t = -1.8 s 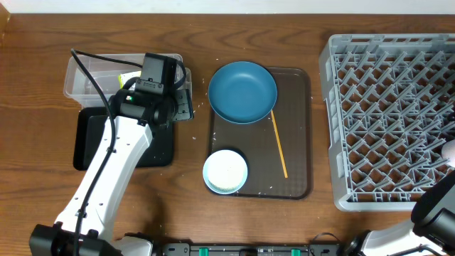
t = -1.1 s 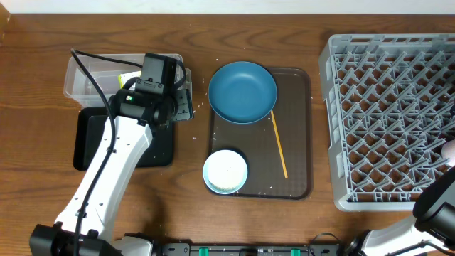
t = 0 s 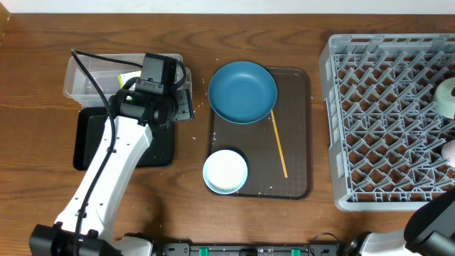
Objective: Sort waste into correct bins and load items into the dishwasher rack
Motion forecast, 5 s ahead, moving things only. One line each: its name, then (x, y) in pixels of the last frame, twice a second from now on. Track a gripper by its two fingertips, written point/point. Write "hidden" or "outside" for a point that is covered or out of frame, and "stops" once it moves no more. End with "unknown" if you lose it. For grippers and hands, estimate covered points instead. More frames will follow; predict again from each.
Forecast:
dark blue plate: (242, 92) (242, 92) (242, 92) (242, 92) (242, 92) (242, 92) (242, 92) (248, 85) (257, 74) (266, 62) (347, 32)
robot's right gripper: outside outside outside (437, 91)/(437, 91) outside (347, 47)/(359, 47) (272, 78)/(283, 75) (270, 87)/(274, 86) (273, 89)/(273, 89) (287, 62)/(287, 62) (397, 16)/(397, 16)

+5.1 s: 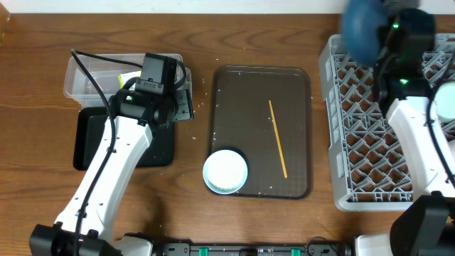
dark blue plate: (367, 27) (427, 36) hidden (434, 55) (433, 57) (432, 59) (431, 61) (430, 62) stops
robot's left gripper: (165, 107)/(187, 104) (165, 107)/(187, 104) (165, 107)/(187, 104) (165, 107)/(187, 104) (165, 107)/(187, 104) (165, 107)/(187, 104) (165, 107)/(187, 105) (165, 107)/(187, 105) (165, 107)/(187, 105) (165, 108)/(187, 106) (189, 119)/(211, 123)
robot's right gripper: (423, 13)/(423, 13) outside outside outside (422, 56)/(437, 52) (436, 70)/outside (431, 69)/outside (428, 49)/outside (358, 62)/(386, 58) (312, 78)/(341, 71) (297, 87)/(327, 81)

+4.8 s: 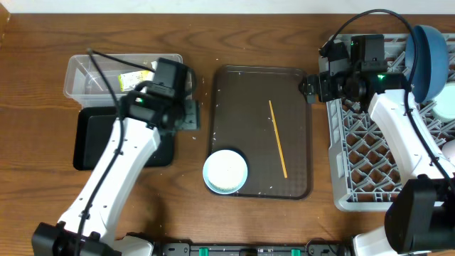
small light blue bowl: (225, 172) (225, 172) (225, 172) (226, 172) (225, 169) (224, 163) (222, 151) (211, 140) (172, 130) (146, 125) (140, 125)
white rice: (225, 171) (225, 171) (225, 171) (226, 172) (225, 169) (225, 166) hidden hidden hidden (143, 128) (136, 131)
robot's left gripper: (173, 115)/(196, 116) (214, 135)/(235, 141) (231, 158)/(251, 166) (237, 162)/(255, 171) (242, 163)/(253, 168) (240, 159)/(245, 161) (241, 154)/(243, 155) (234, 139)/(236, 140) (189, 118)/(190, 118) (155, 111)/(156, 110) (141, 108)/(142, 107)
robot's right gripper: (300, 87)/(331, 81) (293, 88)/(322, 82) (293, 90)/(322, 83) (293, 90)/(322, 84) (311, 80)/(344, 76) (314, 78)/(349, 74) stops

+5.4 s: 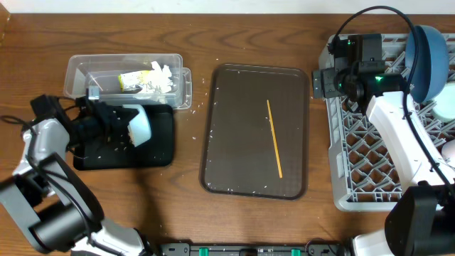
small light blue bowl: (136, 125) (132, 122) (132, 121) (134, 122) (132, 121) (143, 122) (172, 128) (200, 132) (229, 135) (253, 138) (261, 140)
robot's left gripper: (136, 112)/(136, 111) (125, 108)/(124, 107) (123, 107)/(123, 106) (123, 106)/(122, 105) (122, 106)/(122, 105) (125, 104)/(125, 104) (171, 111)/(171, 111) (228, 123)/(229, 123) (256, 123)/(261, 125) (217, 111)/(228, 113) (162, 114)/(176, 111)
robot's right gripper: (315, 81)/(349, 76) (315, 81)/(349, 76) (315, 81)/(349, 77) (315, 81)/(349, 77) (315, 81)/(349, 77) (315, 81)/(349, 77) (314, 80)/(349, 76) (314, 80)/(349, 75) (314, 81)/(349, 76) (310, 80)/(345, 76) (282, 93)/(307, 86)

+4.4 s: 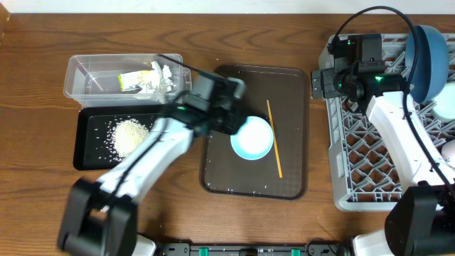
small light blue bowl: (252, 138) (260, 139) (264, 140) (264, 140) (264, 139) (272, 119) (313, 56) (355, 57) (398, 57) (399, 60) (395, 65)
robot's left gripper: (233, 115)/(243, 118) (165, 113)/(179, 111) (162, 114)/(176, 111) (162, 114)/(176, 111) (162, 114)/(176, 111) (162, 114)/(176, 111) (162, 114)/(176, 111) (162, 114)/(176, 111) (162, 114)/(176, 111) (157, 116)/(172, 113) (157, 117)/(172, 114)
robot's right gripper: (313, 81)/(348, 76) (288, 87)/(316, 81) (276, 123)/(290, 119) (278, 130)/(286, 128) (281, 131)/(281, 131) (286, 120)/(286, 120) (354, 43)/(354, 43) (410, 47)/(410, 47) (408, 49)/(408, 49) (411, 45)/(411, 45) (404, 60)/(404, 60)

